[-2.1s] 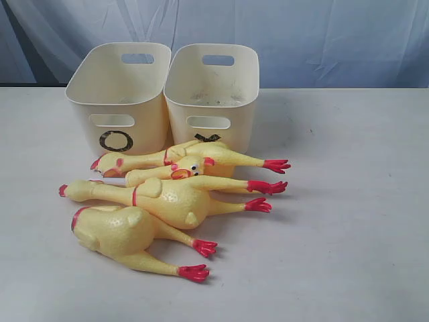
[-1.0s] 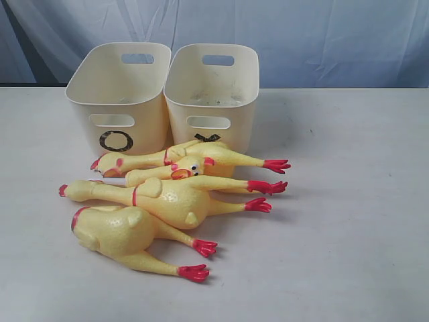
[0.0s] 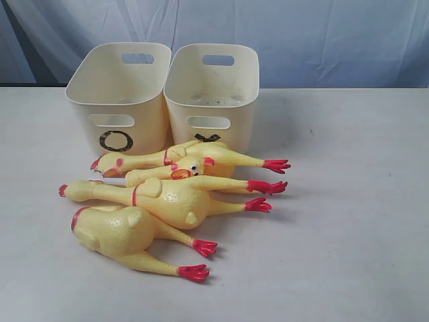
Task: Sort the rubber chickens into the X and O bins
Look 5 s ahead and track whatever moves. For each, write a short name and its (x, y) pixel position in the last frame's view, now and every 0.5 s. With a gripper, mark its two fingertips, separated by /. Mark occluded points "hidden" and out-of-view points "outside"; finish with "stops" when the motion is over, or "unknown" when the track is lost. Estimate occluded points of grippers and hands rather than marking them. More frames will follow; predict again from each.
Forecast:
left gripper: outside outside outside outside (7, 114)/(3, 105) (40, 105)/(38, 96) (53, 103)/(59, 88) (37, 107)/(45, 80) (32, 129)/(25, 95) (35, 166)/(24, 131) (47, 187)/(48, 156)

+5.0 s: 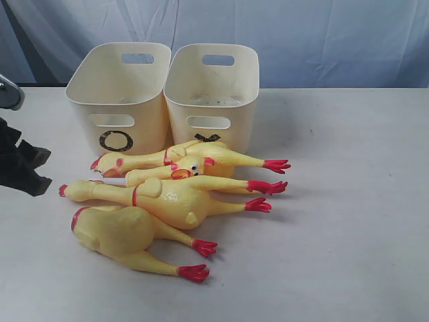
whole rubber chicken: (171, 199) (171, 199) (171, 199) (171, 199) (171, 199) (171, 199) (167, 198) (161, 196) (154, 193) (157, 172) (160, 151)
detached rubber chicken head: (164, 174) (164, 174) (164, 174) (164, 174) (164, 174) (164, 174) (163, 179) (162, 187) (161, 196) stops
left gripper: (47, 187)/(48, 156) (38, 204)/(57, 172) (33, 223)/(68, 190) (39, 230)/(76, 198) (41, 232)/(79, 199) (44, 235)/(81, 201) (46, 218)/(75, 188) (46, 189)/(64, 167) (47, 160)/(54, 145) (45, 137)/(52, 122) (42, 115)/(50, 100)

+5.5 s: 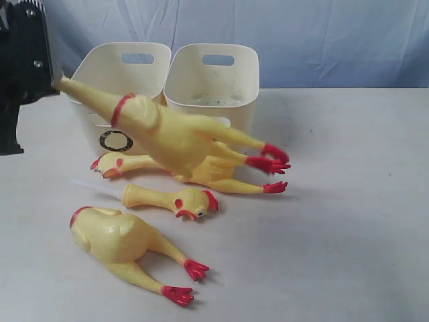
whole rubber chicken: (162, 130) (133, 87) (104, 44) (95, 44) (88, 53) (89, 62) (93, 67) (96, 70) (97, 73) (89, 89) (87, 93)
left gripper: (40, 93)/(48, 77) (45, 84)/(44, 65) (50, 76)/(40, 52) (56, 80)/(52, 52) (57, 85)/(56, 60) (61, 93)/(62, 68) (66, 96)/(67, 72) (70, 98)/(71, 73) (71, 96)/(72, 72) (71, 79)/(71, 53) (52, 54)/(59, 32)

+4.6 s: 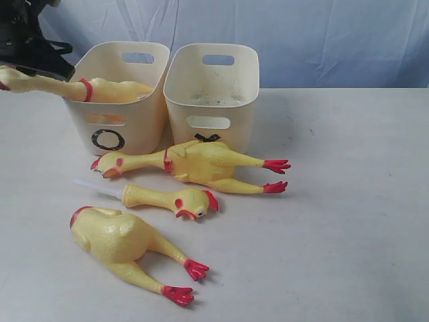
left gripper: (71, 75)/(70, 48) (48, 49)/(56, 28) (24, 23)/(42, 8) (9, 120)/(23, 94) (6, 188)/(15, 153) (13, 203)/(19, 162) (10, 203)/(17, 161) (10, 204)/(16, 162) stops
right gripper: outside outside outside outside outside outside outside (420, 199)/(423, 185) (352, 198)/(353, 186) (268, 203)/(265, 194) (185, 248)/(193, 231)

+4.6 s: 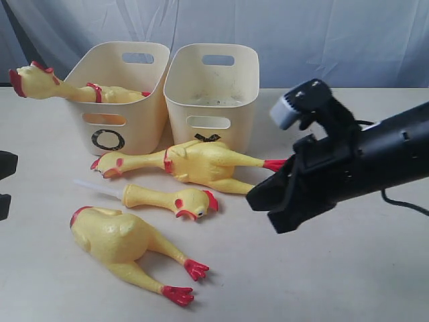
headless rubber chicken body: (128, 248) (128, 248) (128, 248) (128, 248) (128, 248) (128, 248) (129, 246) (130, 245) (105, 202) (107, 104) (152, 59)
right gripper: (251, 205)/(247, 197) (169, 259)/(180, 240) (168, 258)/(182, 235) (123, 255)/(151, 228) (106, 251)/(141, 223) (100, 253)/(137, 223) (104, 253)/(135, 228) (106, 250)/(132, 229) (82, 206)/(112, 184) (81, 110)/(117, 88) (126, 64)/(160, 47)

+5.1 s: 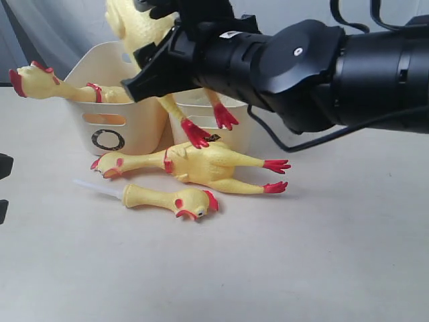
headless rubber chicken body: (163, 54) (219, 37) (212, 18) (197, 41) (209, 57) (210, 69) (209, 71) (209, 82) (208, 95) (207, 109) (207, 111)
left gripper: (6, 211)/(11, 166) (7, 210)/(13, 166) (9, 211)/(16, 168) (9, 213)/(17, 170) (9, 213)/(17, 171) (9, 214)/(17, 172) stops
right gripper: (137, 58)/(170, 42) (193, 36)/(225, 24) (187, 16)/(216, 7) (178, 39)/(204, 28) (192, 51)/(215, 43) (194, 63)/(217, 55) (194, 66)/(217, 58) (195, 67)/(208, 54) (197, 68)/(195, 49) (198, 69)/(183, 44) (188, 96)/(164, 69)

